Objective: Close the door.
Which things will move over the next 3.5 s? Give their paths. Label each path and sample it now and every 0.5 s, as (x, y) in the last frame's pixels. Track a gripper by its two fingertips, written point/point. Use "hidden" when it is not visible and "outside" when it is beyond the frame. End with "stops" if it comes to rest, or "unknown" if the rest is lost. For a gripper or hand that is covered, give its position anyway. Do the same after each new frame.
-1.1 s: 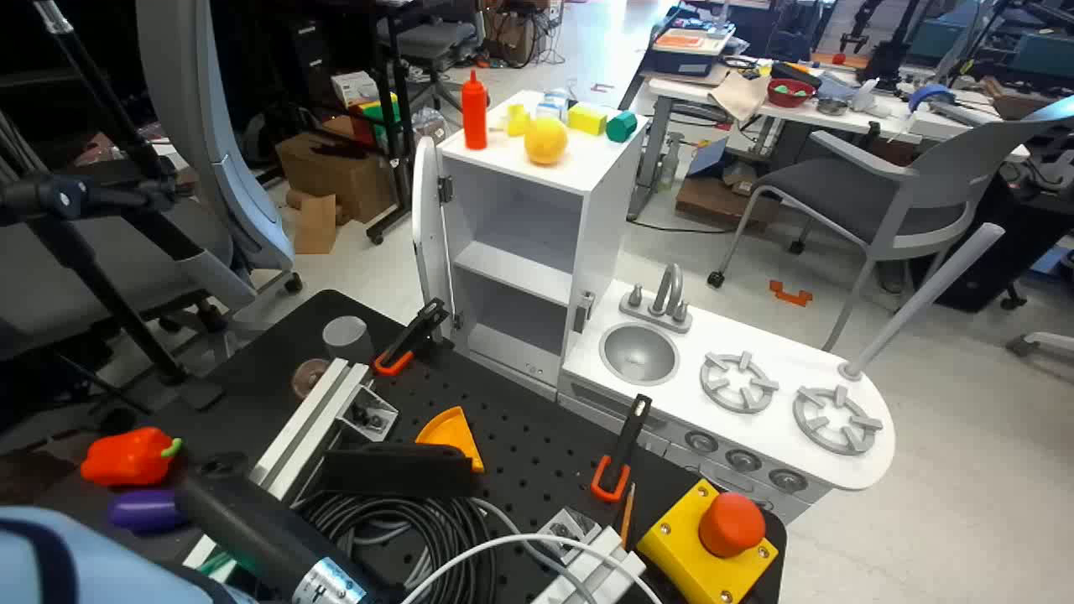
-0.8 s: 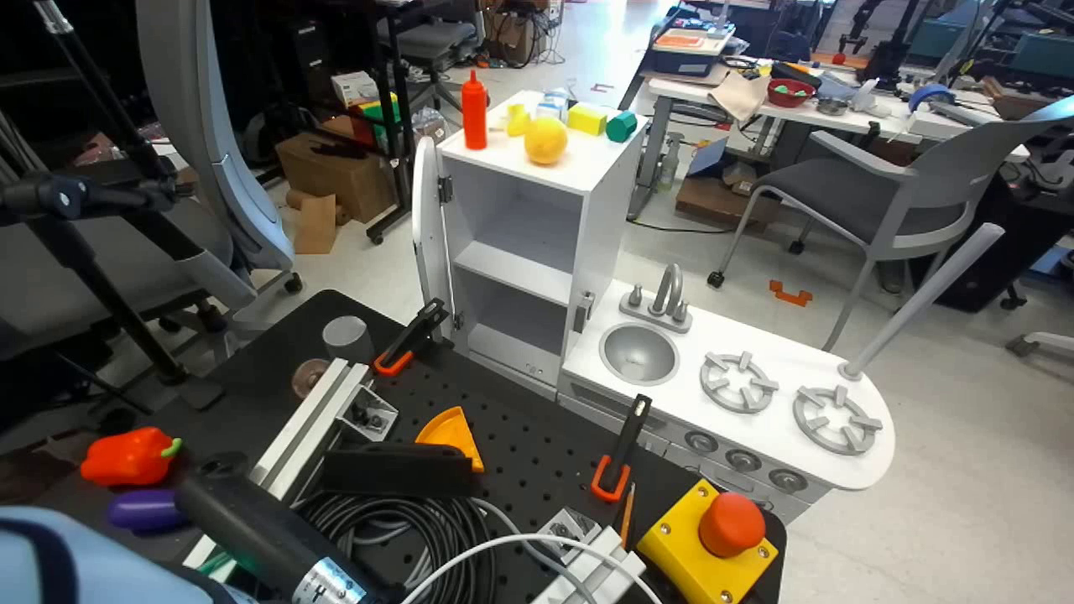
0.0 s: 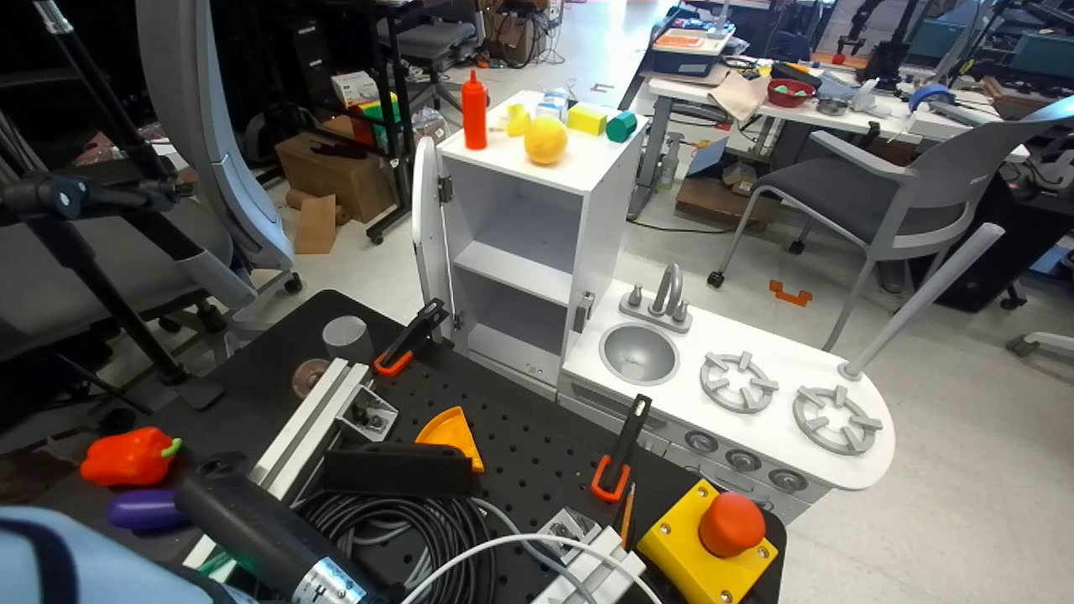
white toy fridge door: (431, 240) (431, 240) (431, 240) (431, 240) (431, 240) (431, 240) (451, 248) (480, 259)
black robot gripper: outside outside (490, 3)/(586, 30) (409, 82)/(516, 120) (385, 123)/(482, 155) (376, 155)/(458, 177) (408, 160)/(483, 164) (461, 151)/(532, 133)

